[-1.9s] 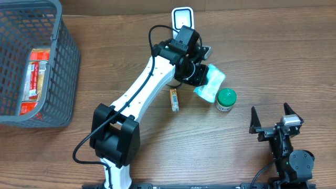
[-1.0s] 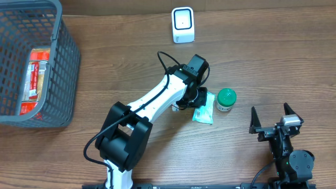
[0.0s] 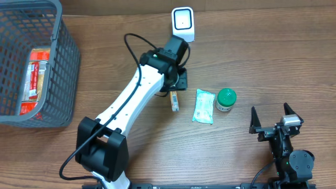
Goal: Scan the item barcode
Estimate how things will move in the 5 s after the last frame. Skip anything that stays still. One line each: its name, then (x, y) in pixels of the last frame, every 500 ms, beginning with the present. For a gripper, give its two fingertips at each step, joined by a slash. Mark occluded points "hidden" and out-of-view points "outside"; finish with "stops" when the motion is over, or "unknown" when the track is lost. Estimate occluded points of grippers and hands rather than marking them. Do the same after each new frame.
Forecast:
small orange and white box: (174, 100) (175, 100) (176, 100) (180, 102) (188, 106) (195, 109) (195, 106) (194, 102) (187, 103) stops
robot's left gripper: (171, 87)/(182, 86) (168, 95)/(181, 92) (172, 102)/(179, 101) (179, 103)/(184, 103) (186, 108)/(192, 107) (192, 112)/(198, 112) (189, 105)/(195, 105) (192, 102)/(198, 102) (183, 106)/(188, 105) (182, 103)/(186, 103) (183, 106)/(190, 106)

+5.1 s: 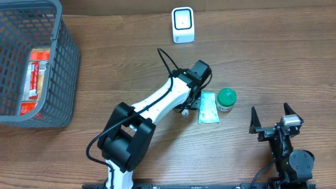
robot's left gripper: (181, 105)/(191, 106) (175, 91)/(188, 91) (145, 85)/(159, 83) (129, 77)/(143, 74) (11, 45)/(45, 30) outside/(19, 54) (14, 79)/(39, 71) (24, 88)/(46, 81) (33, 92)/(50, 85) (37, 89)/(53, 83) (42, 85)/(45, 84)

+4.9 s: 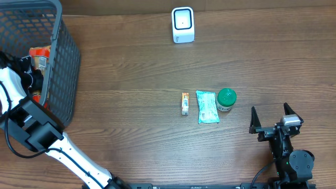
orange spaghetti pack: (38, 81) (38, 77) (8, 55) (65, 60) (133, 83) (159, 96) (162, 98) (163, 100) stops
robot's left gripper: (43, 85)/(46, 84) (41, 79)/(44, 78) outside (68, 66)/(70, 64) (145, 92)/(148, 91) (159, 99)/(162, 99) (160, 103)/(163, 103) (155, 104)/(170, 101) (157, 103)/(169, 101) (154, 104)/(173, 101) (158, 101)/(168, 100)

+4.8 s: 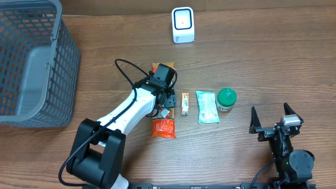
robot's left gripper: (154, 104)/(171, 102) (161, 104)/(165, 103) (163, 100)/(164, 100) (165, 103)/(165, 103) (161, 106)/(166, 106) (161, 104)/(164, 104) (157, 104)/(165, 104) (147, 90)/(162, 88) (104, 94)/(127, 84) (98, 95)/(121, 84) (98, 95)/(121, 84)

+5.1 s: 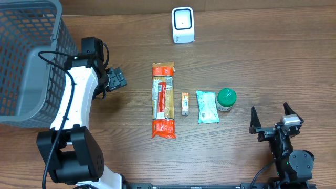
jar with green lid: (226, 100) (226, 100) (226, 100) (226, 100) (226, 100) (226, 100) (226, 100) (227, 100) (231, 102) (234, 103) (234, 100)
robot's right gripper: (254, 108)/(284, 104) (252, 109)/(282, 103) (264, 106)/(294, 105) (274, 88)/(309, 91) (247, 77)/(275, 82) (229, 83)/(253, 93) (217, 90)/(240, 98) (219, 96)/(239, 103) (226, 99)/(245, 100) (227, 100)/(247, 103) (228, 100)/(244, 101)

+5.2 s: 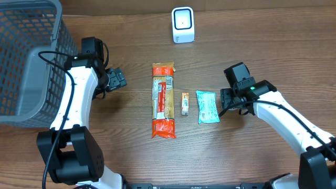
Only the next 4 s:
robot's right gripper: (226, 99)/(244, 97) (223, 99)/(247, 100) (223, 91)/(243, 97) (227, 95)/(241, 98) (228, 100)/(244, 99) (225, 105)/(241, 103) (222, 111)/(247, 108) (222, 105)/(243, 106) (220, 104)/(243, 99)

